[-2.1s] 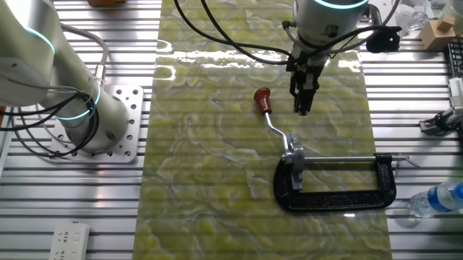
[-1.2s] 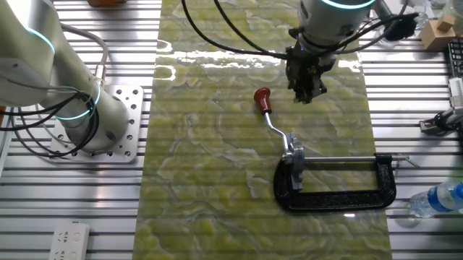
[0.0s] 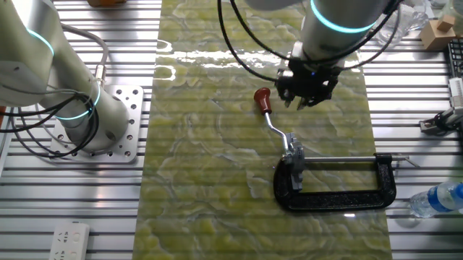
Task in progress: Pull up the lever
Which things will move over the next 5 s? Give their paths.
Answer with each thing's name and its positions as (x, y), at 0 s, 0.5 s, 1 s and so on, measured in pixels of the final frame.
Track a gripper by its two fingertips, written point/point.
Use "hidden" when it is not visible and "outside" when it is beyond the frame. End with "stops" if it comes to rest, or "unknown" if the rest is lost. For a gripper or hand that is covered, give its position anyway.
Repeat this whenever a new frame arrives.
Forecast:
gripper: (287, 109)/(294, 110) (269, 117)/(277, 117) (265, 120)/(272, 120) (262, 118)/(274, 116) (263, 118)/(273, 116) (263, 118)/(273, 117) (261, 117)/(275, 116) (262, 118)/(274, 117) (264, 118)/(271, 118) stops

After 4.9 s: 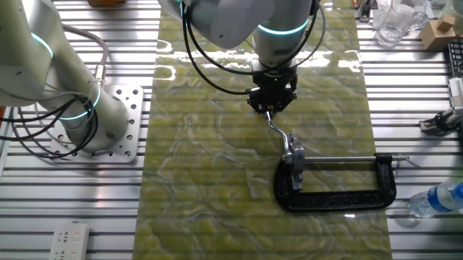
gripper: (266, 117)/(270, 117) (267, 117)/(270, 116) (267, 115)/(271, 115) (268, 114)/(271, 113) (268, 113)/(272, 113) (268, 113)/(272, 113) (268, 113)/(272, 112) (269, 112)/(272, 112) (269, 111)/(273, 111) stops

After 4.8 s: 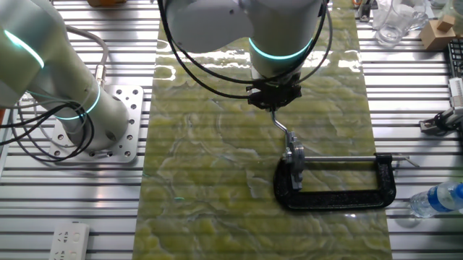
gripper: (270, 109)/(274, 108) (271, 108)/(275, 107) (272, 107)/(276, 107) (272, 108)/(276, 107) (274, 108)/(278, 107) (275, 109)/(279, 108) (276, 109)/(280, 109) (279, 107)/(283, 107) (281, 106)/(285, 105) (282, 104)/(286, 103) (284, 103)/(288, 102)

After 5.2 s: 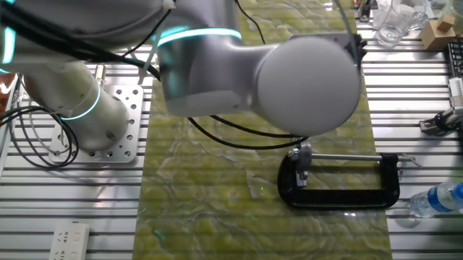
gripper: (284, 103)/(288, 103) (287, 104)/(292, 104) (287, 104)/(291, 104) (286, 104)/(290, 104) (286, 104)/(291, 104) (287, 103)/(291, 103) (286, 103)/(294, 102) (283, 90)/(291, 91) (289, 65)/(297, 67) (296, 49)/(296, 49) (295, 56)/(295, 56)

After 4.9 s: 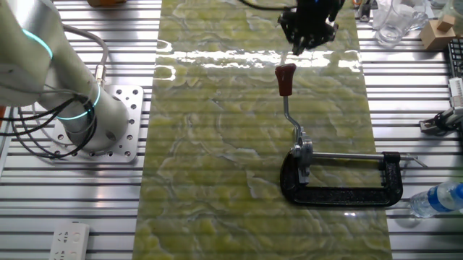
metal lever with red handle: (293, 122) (293, 122) (293, 122) (293, 122) (293, 123) (291, 125) (291, 126) (290, 128) (290, 128) stops
gripper: (296, 55)/(296, 55) (295, 58)/(295, 58) (289, 67)/(289, 67) (289, 68)/(289, 68) (288, 68)/(288, 68) (287, 71)/(287, 71) (287, 71)/(287, 71) (287, 70)/(287, 70) (282, 75)/(282, 75) (280, 79)/(280, 79) (280, 84)/(280, 84)

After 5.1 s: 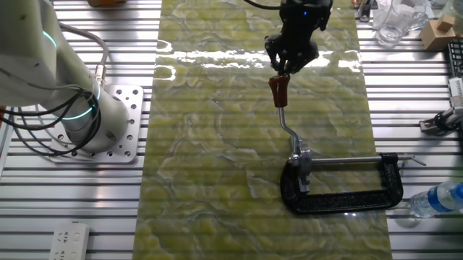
metal lever with red handle: (289, 132) (289, 132) (289, 133) (288, 134) (288, 135) (289, 136) (290, 138) (291, 140) (292, 144) (293, 148) (294, 151)
gripper: (280, 83)/(280, 83) (280, 84)/(280, 84) (274, 86)/(274, 86) (275, 87)/(275, 87) (274, 85)/(274, 85) (273, 89)/(273, 89) (276, 92)/(276, 92) (279, 96)/(279, 96) (279, 101)/(279, 101) (280, 111)/(280, 111) (286, 120)/(286, 120)

